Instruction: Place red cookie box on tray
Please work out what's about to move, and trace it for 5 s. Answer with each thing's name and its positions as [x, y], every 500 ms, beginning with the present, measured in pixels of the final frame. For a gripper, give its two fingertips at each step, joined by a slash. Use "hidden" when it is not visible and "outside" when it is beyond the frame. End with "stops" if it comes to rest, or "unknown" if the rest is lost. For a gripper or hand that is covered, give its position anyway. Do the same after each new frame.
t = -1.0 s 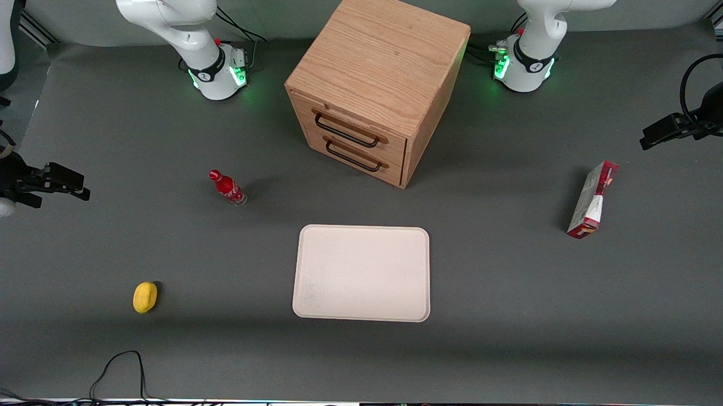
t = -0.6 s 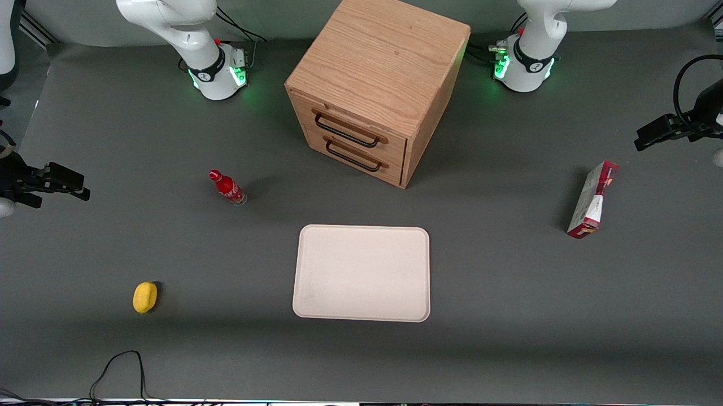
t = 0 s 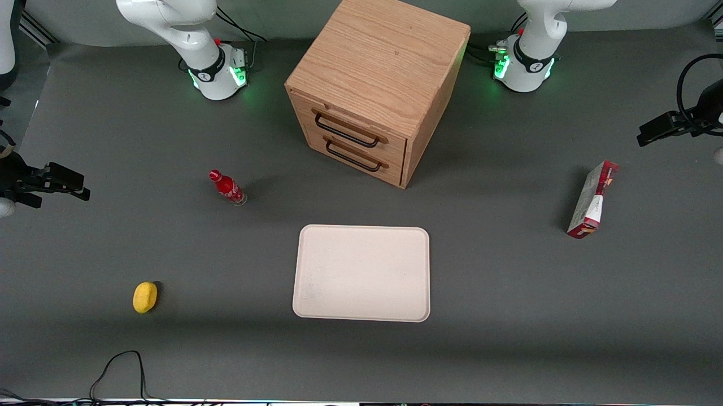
red cookie box: [592, 200] [592, 200] [592, 200] [592, 200] [592, 200] [592, 200] [592, 200] [593, 199] [615, 192] [691, 155] [712, 141]
gripper: [642, 141]/[690, 132] outside [710, 101]/outside [647, 148]/[688, 152] [598, 171]/[634, 179] [582, 186]/[614, 196] [583, 188]/[611, 196] [594, 192]/[598, 194] [615, 186]/[617, 186] [694, 149]/[695, 149] [713, 131]/[715, 132]

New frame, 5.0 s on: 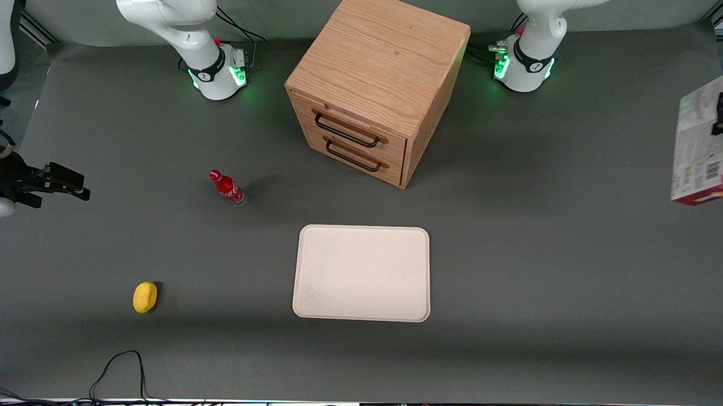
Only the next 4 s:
red cookie box: [712, 141] [576, 197] [482, 248] [432, 275] [424, 277] stops
gripper: [713, 131]/[715, 132] [575, 188]/[577, 188] [446, 254]/[447, 254] [421, 269]/[423, 269] [421, 273]/[422, 273] [417, 273]/[427, 273] [418, 263]/[453, 261] [499, 240]/[541, 239] [582, 178]/[627, 175]

